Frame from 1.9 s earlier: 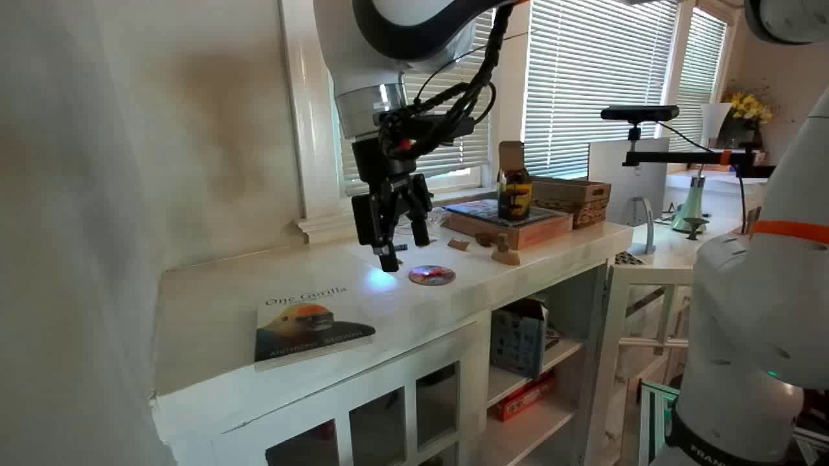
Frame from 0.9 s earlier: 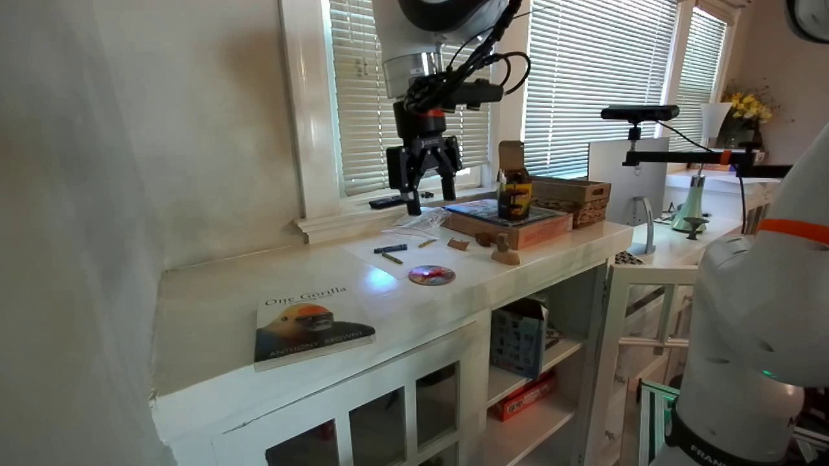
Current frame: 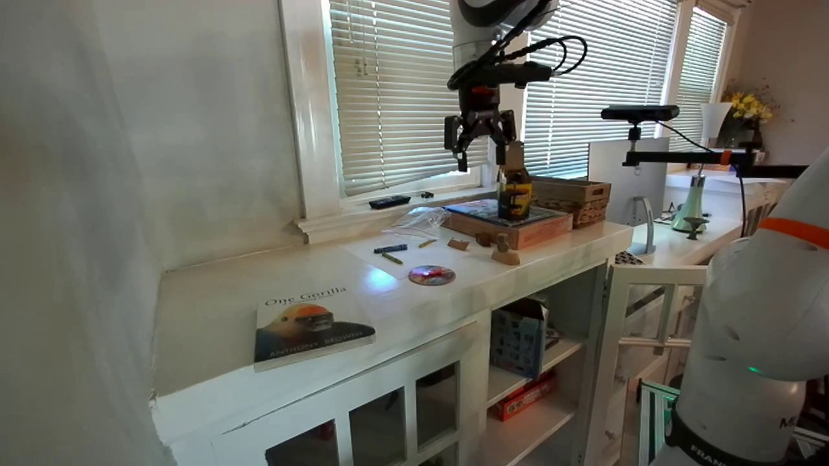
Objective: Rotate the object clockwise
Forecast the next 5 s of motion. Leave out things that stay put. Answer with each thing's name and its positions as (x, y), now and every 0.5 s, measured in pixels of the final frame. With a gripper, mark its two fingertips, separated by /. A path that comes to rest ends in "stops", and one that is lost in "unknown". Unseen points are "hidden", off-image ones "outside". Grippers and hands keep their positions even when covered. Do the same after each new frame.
gripper: (500, 166)/(465, 173) (513, 159)/(479, 163) (520, 163)/(484, 167) (512, 165)/(480, 172) (513, 178)/(501, 180) (508, 181)/(508, 181) (503, 182)/(503, 182) (509, 182)/(509, 182) (518, 180)/(518, 180) (517, 183)/(517, 183) (510, 180)/(510, 180)

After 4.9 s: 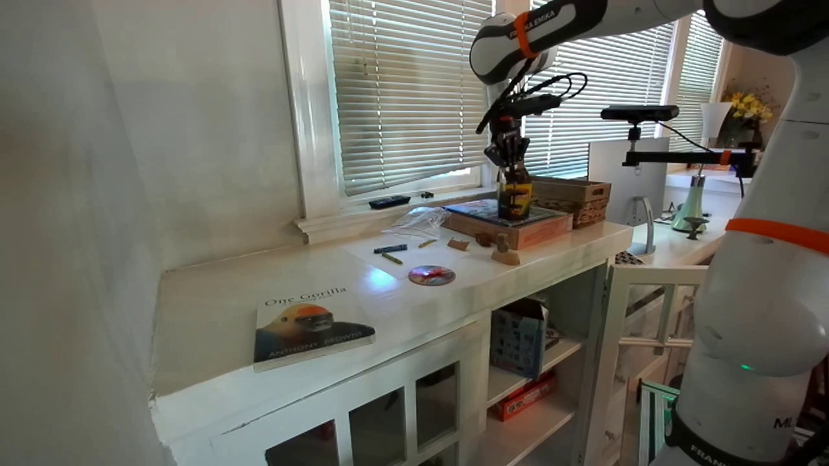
gripper: (512, 180)/(512, 181) (506, 179)/(506, 179) (504, 179)/(503, 179) (501, 178)/(501, 178) (506, 177)/(506, 177) (517, 177)/(517, 177) (521, 176)/(521, 176) (527, 176)/(526, 176) (533, 175)/(532, 175) stops

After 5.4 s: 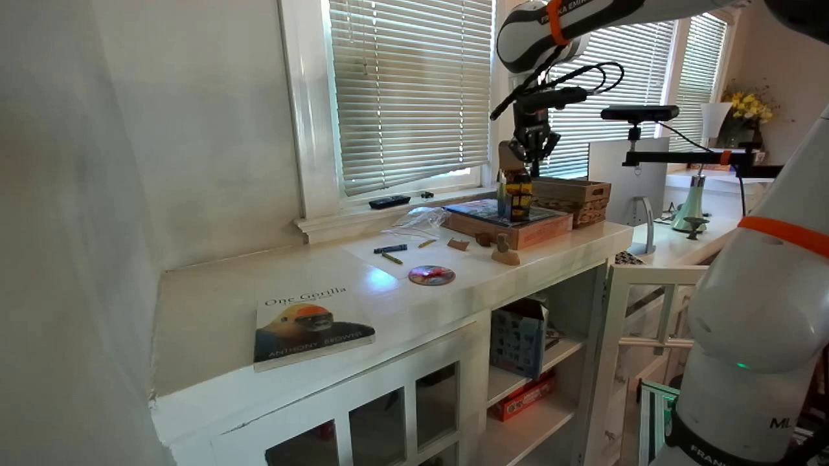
gripper: (537, 177)/(536, 177) (532, 181)/(532, 181) (524, 184)/(524, 184) (517, 183)/(516, 183) (509, 180)/(508, 180) (506, 178)/(506, 178) (510, 179)/(510, 179) (514, 179)/(514, 179) (519, 179)/(519, 179) (526, 178)/(525, 178) (535, 180)/(534, 181)

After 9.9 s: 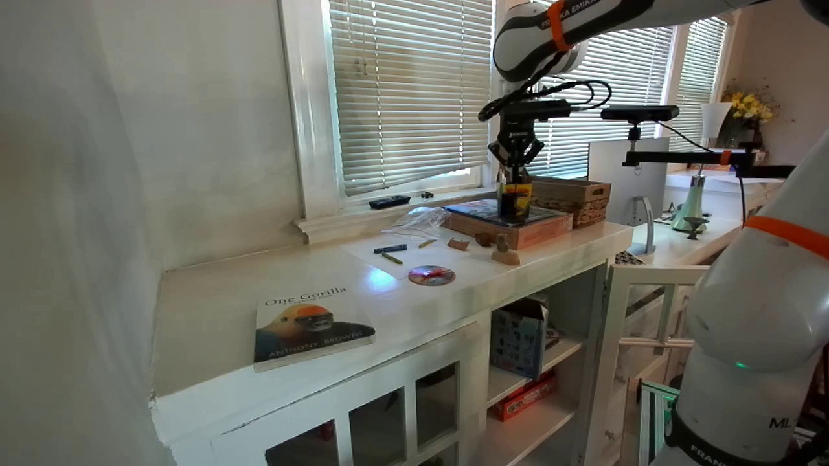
gripper: (515, 182)/(515, 182) (510, 182)/(510, 182) (507, 181)/(507, 181) (507, 180)/(507, 180) (509, 180)/(508, 180) (512, 180)/(512, 180) (517, 180)/(516, 180) (520, 180)/(519, 180) (528, 181)/(528, 181) (532, 180)/(532, 180) (537, 181)/(534, 181)

